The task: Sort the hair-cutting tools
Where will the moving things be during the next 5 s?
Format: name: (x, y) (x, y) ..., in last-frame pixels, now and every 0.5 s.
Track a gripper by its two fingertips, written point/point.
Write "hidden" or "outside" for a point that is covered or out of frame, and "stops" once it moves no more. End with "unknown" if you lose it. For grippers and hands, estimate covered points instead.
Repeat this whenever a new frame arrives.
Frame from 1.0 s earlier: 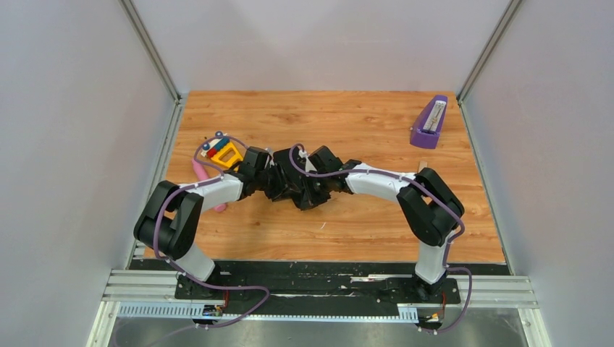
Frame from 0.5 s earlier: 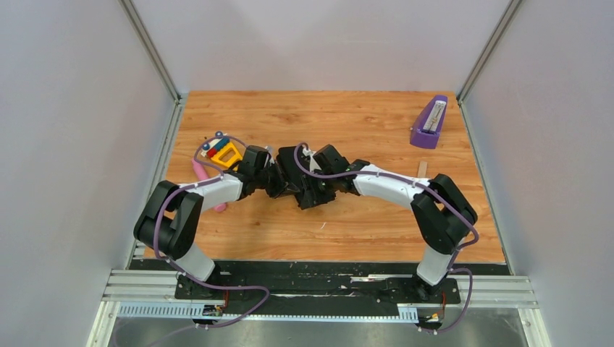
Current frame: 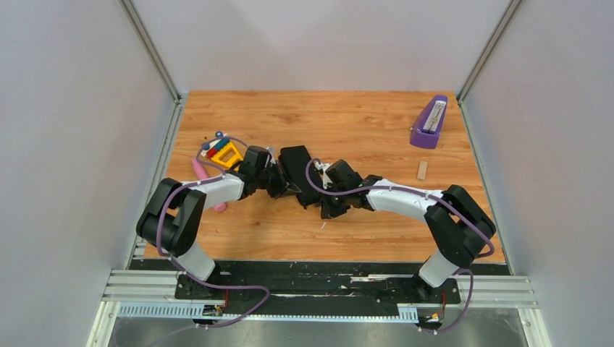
black zippered case: (301, 175) (302, 175) (305, 176) (307, 177) (312, 174) (316, 168) (315, 167) (313, 168) (310, 170) (318, 173) (336, 180)
robot's left gripper: (300, 191)/(300, 191) (301, 191)/(301, 191) (304, 191)/(304, 191) (305, 191)/(305, 191) (309, 192)/(309, 192) (313, 187)/(313, 187) (313, 185)/(313, 185) (308, 186)/(308, 186) (305, 189)/(305, 189) (299, 195)/(299, 195) (285, 195)/(296, 190)
robot's right gripper: (322, 216)/(323, 216) (315, 204)/(316, 204) (315, 201)/(321, 198) (313, 204)/(318, 202) (308, 208)/(318, 204) (310, 199)/(319, 197) (320, 196)/(321, 196) (332, 195)/(334, 195) (340, 195)/(341, 195) (354, 193)/(355, 193) (362, 199)/(366, 199)

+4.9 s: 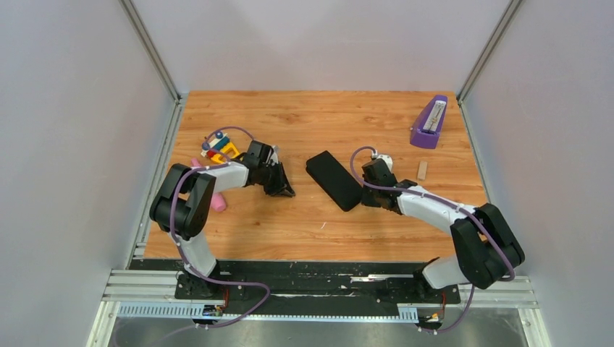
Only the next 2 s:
robot's left gripper: (291, 195)/(294, 193) (262, 174)/(285, 169) (195, 139)/(228, 136) (171, 156)/(206, 150) (174, 154)/(207, 148)
robot's right gripper: (364, 200)/(366, 200) (369, 180)/(398, 186) (434, 154)/(463, 176) (443, 161)/(476, 180) (442, 159)/(476, 176)

